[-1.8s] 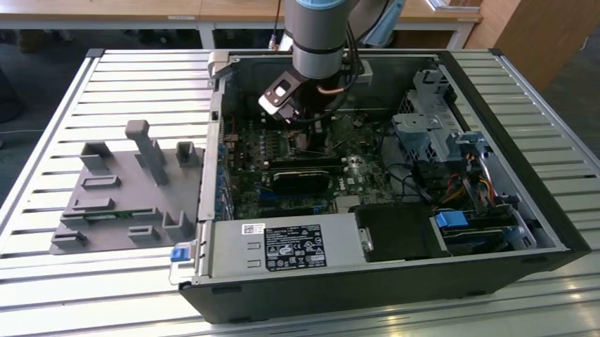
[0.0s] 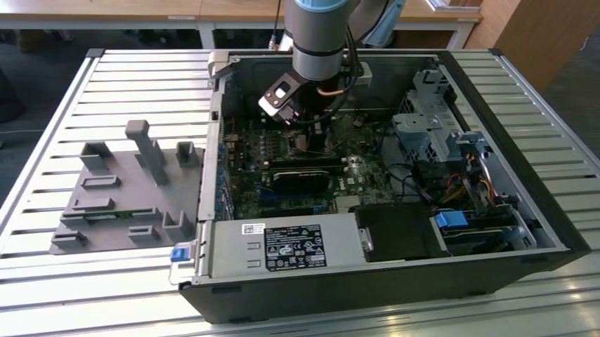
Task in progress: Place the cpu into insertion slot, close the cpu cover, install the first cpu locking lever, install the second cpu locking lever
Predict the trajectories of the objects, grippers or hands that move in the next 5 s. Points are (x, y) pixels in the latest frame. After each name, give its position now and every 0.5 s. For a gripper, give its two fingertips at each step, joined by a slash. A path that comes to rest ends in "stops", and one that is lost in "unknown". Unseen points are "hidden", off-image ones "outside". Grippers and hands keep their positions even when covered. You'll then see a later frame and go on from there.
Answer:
gripper: (310, 158)/(307, 141) (310, 158)/(307, 140) (310, 158)/(307, 139) (310, 158)/(307, 139) (310, 158)/(307, 139) (310, 158)/(307, 139) (310, 157)/(307, 138) (311, 154)/(308, 134) (311, 149)/(308, 134) (310, 146)/(309, 138) (310, 143)/(310, 142)

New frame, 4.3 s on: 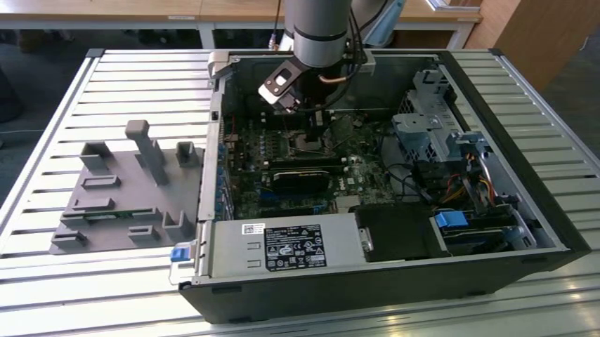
gripper: (311, 147)/(309, 137) (310, 145)/(309, 140) (310, 142)/(310, 142) (310, 142)/(310, 142) (310, 142)/(310, 141) (310, 140)/(310, 140) (311, 138)/(311, 137) (311, 133)/(311, 133) (312, 125)/(312, 125) stops

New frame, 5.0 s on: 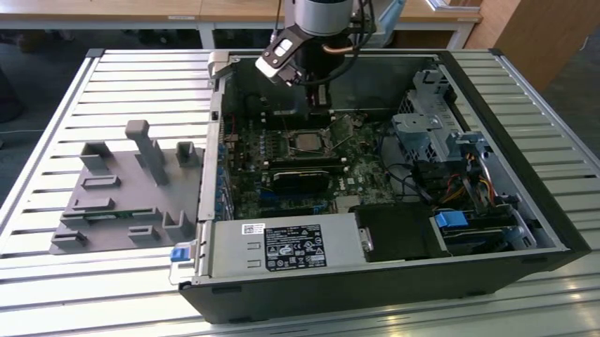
gripper: (312, 126)/(312, 126) (317, 126)/(317, 126) (327, 126)/(327, 125) (332, 126)/(332, 125) (337, 126)/(337, 126) (341, 127)/(340, 126) (343, 127)/(343, 126) (347, 126)/(347, 125) stops

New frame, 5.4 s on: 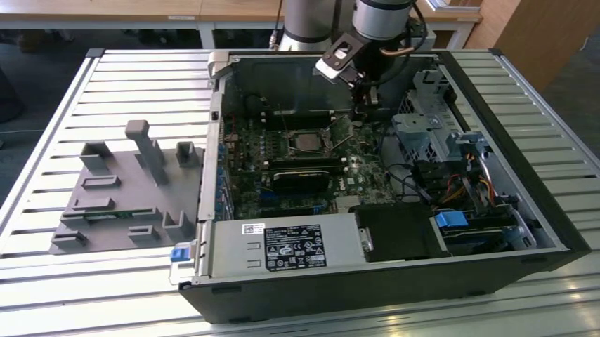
gripper: (354, 125)/(353, 124) (357, 124)/(357, 124) (359, 125)/(359, 124) (360, 126)/(359, 125) (360, 127)/(359, 127) (359, 129)/(359, 129) (358, 130)/(358, 129) (354, 130)/(354, 129) (351, 130)/(351, 130) (347, 130)/(346, 130) (342, 131)/(342, 130)

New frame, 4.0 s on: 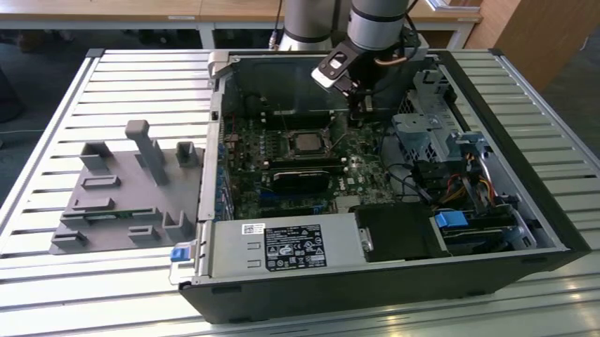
metal cpu cover: (338, 130) (336, 129) (333, 128) (331, 127) (327, 127) (314, 133) (309, 139) stops
gripper: (351, 130)/(351, 130) (347, 130)/(346, 130) (342, 131)/(342, 130) (337, 131)/(337, 131) (334, 132)/(334, 131) (331, 132)/(331, 132) (328, 133)/(328, 133) (325, 135)/(325, 134) (323, 136)/(323, 136) (320, 139)/(320, 138) (313, 140)/(313, 140)

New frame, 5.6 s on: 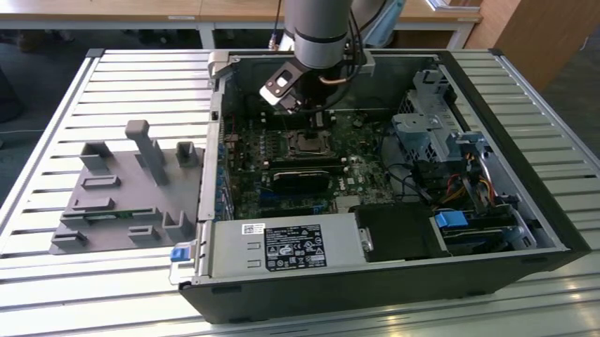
gripper: (310, 142)/(310, 141) (307, 143)/(307, 142) (303, 143)/(303, 143) (300, 144)/(300, 143) (299, 146)/(299, 145) (298, 146)/(298, 146) (299, 144)/(298, 144) (300, 144)/(300, 143) (302, 144)/(302, 143) stops

